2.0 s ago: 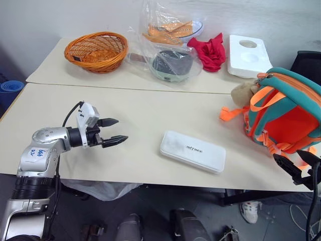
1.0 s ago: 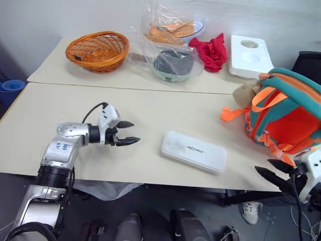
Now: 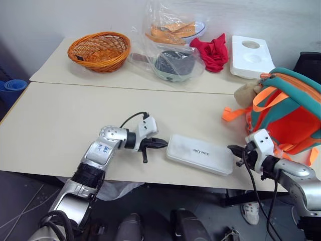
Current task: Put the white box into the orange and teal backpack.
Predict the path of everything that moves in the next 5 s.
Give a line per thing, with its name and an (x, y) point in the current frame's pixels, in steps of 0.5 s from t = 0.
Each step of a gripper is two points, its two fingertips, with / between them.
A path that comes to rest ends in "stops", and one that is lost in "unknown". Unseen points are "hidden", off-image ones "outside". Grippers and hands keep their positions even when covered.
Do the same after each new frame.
white box: (200, 155) (202, 157) (198, 156) (198, 156) (193, 154) (187, 153) (182, 149) (184, 146) (174, 114) (175, 106) (169, 104)
orange and teal backpack: (287, 111) (287, 111) (287, 111) (287, 111) (287, 111) (287, 111) (287, 111) (287, 111) (287, 111) (287, 102) (284, 100)
beige plush keychain: (245, 94) (245, 94) (245, 94) (245, 94) (245, 94) (245, 94) (245, 94) (245, 94) (245, 94) (255, 80) (249, 80)
left gripper: (168, 143)/(168, 145) (161, 146)/(161, 148) (165, 149)/(165, 151) (147, 144)/(150, 151) (156, 144)/(161, 147) (165, 147)/(170, 145) (164, 146)/(168, 145) (166, 142)/(170, 141) (152, 117)/(155, 114) (153, 110)/(156, 107) (149, 109)/(152, 106)
right gripper: (227, 147)/(228, 146) (241, 158)/(242, 156) (228, 152)/(229, 150) (231, 154)/(232, 153) (224, 153)/(225, 152) (215, 151)/(216, 150) (211, 151)/(212, 149) (213, 154)/(214, 153) (254, 138)/(280, 133) (243, 110)/(266, 104) (244, 107)/(257, 104)

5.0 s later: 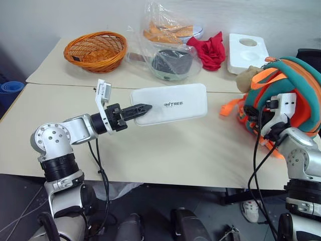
white box: (169, 104) (134, 65) (157, 64) (174, 84) (174, 107) hidden hidden hidden hidden hidden hidden
orange and teal backpack: (284, 100) (248, 108) (240, 116) (242, 119) (244, 123) (243, 119) (238, 117) (239, 117) (235, 119) stops
beige plush keychain: (249, 80) (198, 94) (203, 111) (215, 122) (220, 136) (203, 130) (198, 121) (197, 113) (184, 105) (168, 128) (162, 133)
left gripper: (149, 109)/(152, 106) (118, 75)/(120, 72) (131, 76)/(134, 75) (144, 86)/(147, 90) (151, 97)/(152, 109) (203, 102)/(203, 118) (201, 99)/(204, 126) (192, 99)/(197, 127) (179, 96)/(182, 111) (171, 123)/(170, 131) (162, 125)/(162, 141)
right gripper: (244, 107)/(257, 104) (208, 134)/(226, 126) (229, 151)/(238, 144) (236, 147)/(244, 141) (236, 155)/(244, 148) (219, 148)/(227, 142) (215, 147)/(223, 141) (213, 145)/(221, 140) (215, 148)/(223, 143) (220, 148)/(228, 143) (231, 148)/(245, 140)

